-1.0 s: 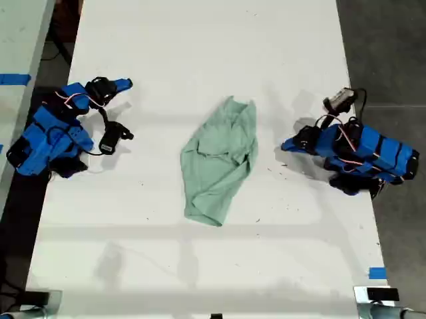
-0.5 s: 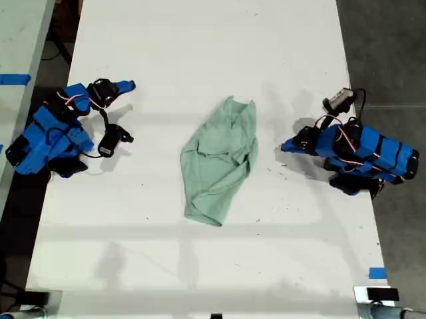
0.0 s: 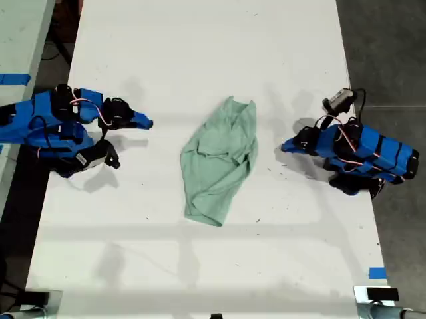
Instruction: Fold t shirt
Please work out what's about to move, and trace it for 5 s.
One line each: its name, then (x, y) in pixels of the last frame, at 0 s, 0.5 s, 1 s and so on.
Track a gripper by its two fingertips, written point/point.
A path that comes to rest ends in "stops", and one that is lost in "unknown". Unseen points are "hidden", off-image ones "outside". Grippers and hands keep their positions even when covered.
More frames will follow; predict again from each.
robot's left gripper: (154, 122)/(154, 122) (186, 157)/(202, 157) (190, 161)/(193, 161) (203, 151)/(203, 151) (229, 149)/(230, 149) (245, 154)/(254, 154) (247, 163)/(251, 163) (236, 128)/(238, 128) (148, 83)/(148, 83) (139, 85)/(139, 85) (139, 86)/(140, 86)

